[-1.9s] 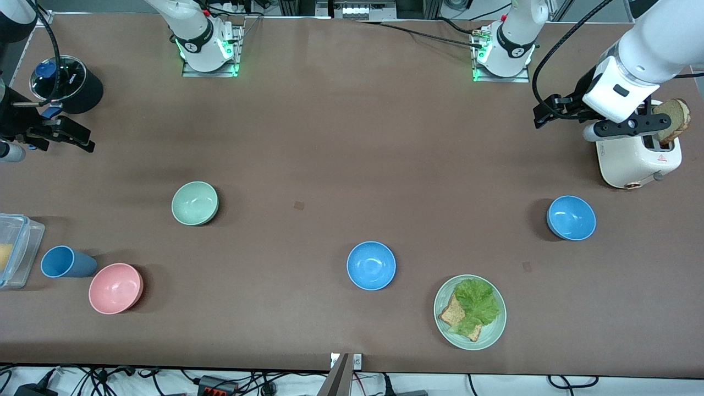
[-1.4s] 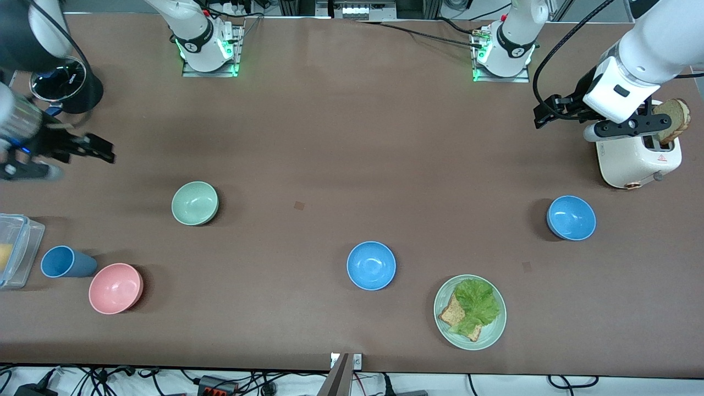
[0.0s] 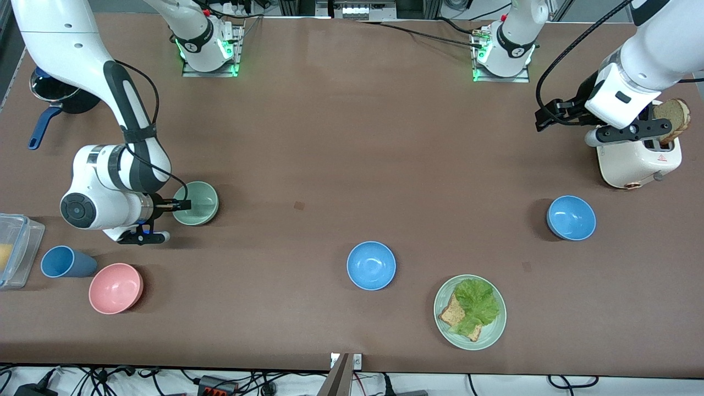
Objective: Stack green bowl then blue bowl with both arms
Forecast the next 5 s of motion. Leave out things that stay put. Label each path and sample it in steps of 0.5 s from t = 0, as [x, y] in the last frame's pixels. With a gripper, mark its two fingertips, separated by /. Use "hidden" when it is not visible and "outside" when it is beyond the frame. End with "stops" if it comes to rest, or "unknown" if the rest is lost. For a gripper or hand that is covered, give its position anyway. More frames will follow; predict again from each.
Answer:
green bowl: [195, 204] [228, 201] [261, 198] [294, 195] [345, 182] [358, 176] stops
blue bowl: [571, 218] [571, 218] [571, 218] [571, 218] [571, 218] [571, 218] [571, 218] [566, 216] [561, 214] [556, 211] [549, 187]
robot's left gripper: [538, 127]/[578, 122] [539, 126]/[578, 121] [542, 133]/[580, 127] [553, 148]/[588, 141] [570, 183]/[603, 181] [578, 200]/[607, 200] [578, 213]/[606, 213] [579, 217]/[602, 219] [582, 219]/[591, 220] [576, 216]/[578, 217] [568, 193]/[570, 194]
robot's right gripper: [161, 204]/[187, 204] [174, 204]/[182, 204] [184, 206]/[186, 206] [267, 197]/[268, 197] [323, 182]/[324, 182] [334, 176]/[336, 176] [332, 180]/[342, 180] [274, 190]/[308, 195] [197, 193]/[234, 202] [123, 202]/[162, 210] [45, 186]/[86, 190]

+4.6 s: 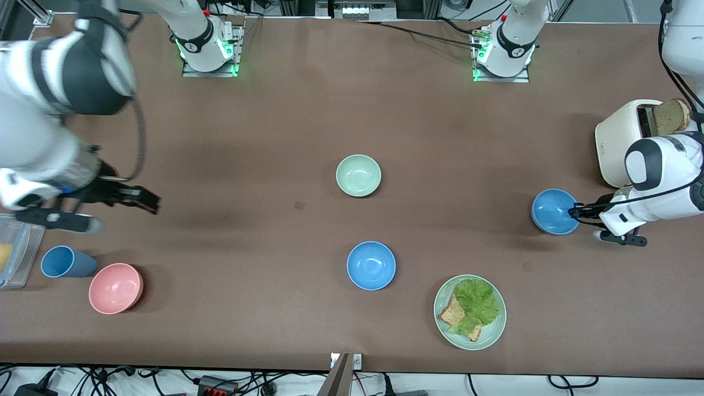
blue bowl: [556, 211] [548, 183] [491, 165] [413, 163] [370, 161] [361, 164] [360, 168] [359, 172] stops
robot's left gripper: [573, 215]/[574, 215] [566, 189]/[568, 189] [519, 166]/[521, 167] [430, 168]/[432, 168] [390, 168]/[392, 169] [383, 172]/[385, 173] [377, 173]/[378, 173] [378, 178]/[380, 178] [374, 179]/[386, 183] [380, 190]/[397, 194] [404, 189]/[437, 199]
robot's right gripper: [113, 202]/[152, 210] [40, 183]/[81, 187] [36, 174]/[80, 177] [50, 158]/[92, 161] [52, 152]/[94, 155] [51, 152]/[93, 155] [48, 151]/[90, 153] stops

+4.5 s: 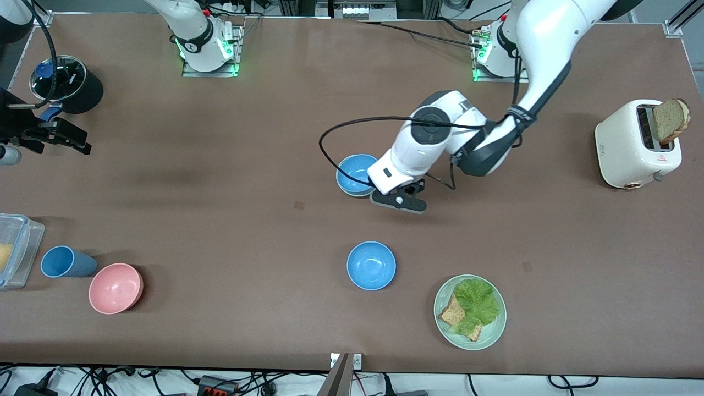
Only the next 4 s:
robot's left gripper: [380, 190]/[397, 193] [404, 189]/[436, 199] [428, 188]/[462, 197] [463, 177]/[499, 186] [516, 151]/[555, 153] [551, 143]/[590, 141] [559, 140]/[599, 138] stops

